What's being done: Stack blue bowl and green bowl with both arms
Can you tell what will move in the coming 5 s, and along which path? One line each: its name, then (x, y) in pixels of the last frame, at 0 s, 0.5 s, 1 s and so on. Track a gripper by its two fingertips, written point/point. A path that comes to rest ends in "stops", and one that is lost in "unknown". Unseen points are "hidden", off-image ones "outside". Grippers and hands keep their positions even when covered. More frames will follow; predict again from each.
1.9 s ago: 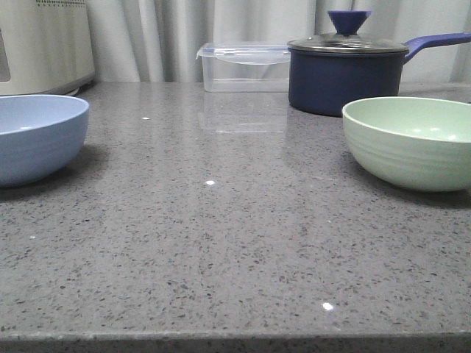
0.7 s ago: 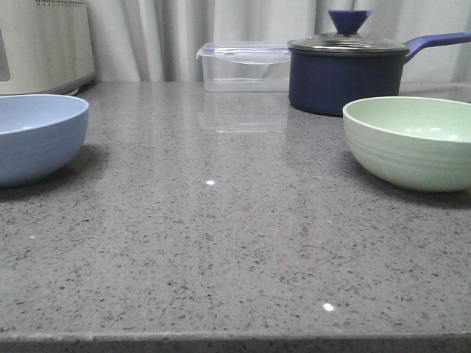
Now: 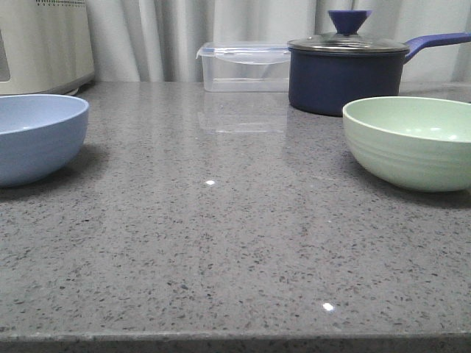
green bowl: (422, 143) (422, 143) (422, 143) (422, 143) (422, 143) (422, 143) (421, 132) (331, 108) (228, 122) (203, 140) (203, 140)
robot's right gripper: outside outside outside outside outside outside outside (398, 56)/(400, 56) (276, 84)/(279, 84) (256, 94)/(268, 95) (262, 51)/(281, 55)

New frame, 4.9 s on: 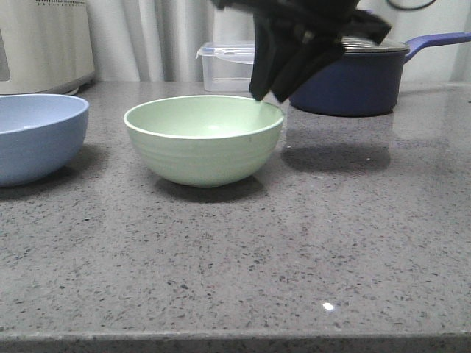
blue bowl: (13, 140) (13, 140) (13, 140) (13, 140) (13, 140) (13, 140) (13, 140) (13, 140) (13, 140) (72, 112) (130, 85)
robot's right gripper: (255, 67)/(273, 70) (305, 60)/(321, 63) (314, 108)/(314, 108) (286, 127)/(286, 127) (282, 122)/(282, 122) stops

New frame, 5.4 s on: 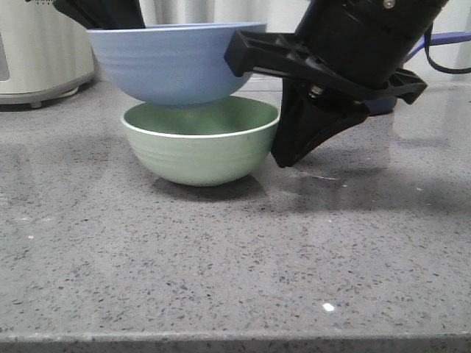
blue bowl: (177, 63) (186, 63) (193, 77) (195, 105) stops
robot's left gripper: (130, 1)/(133, 0) (140, 6)/(143, 6) (140, 5)/outside (134, 1)/outside outside outside outside outside outside outside outside
robot's right gripper: (282, 122)/(282, 122) (282, 122)/(282, 122) (282, 122)/(282, 122) (281, 122)/(281, 122) (288, 96)/(288, 96) (378, 48)/(378, 48) outside outside outside stops

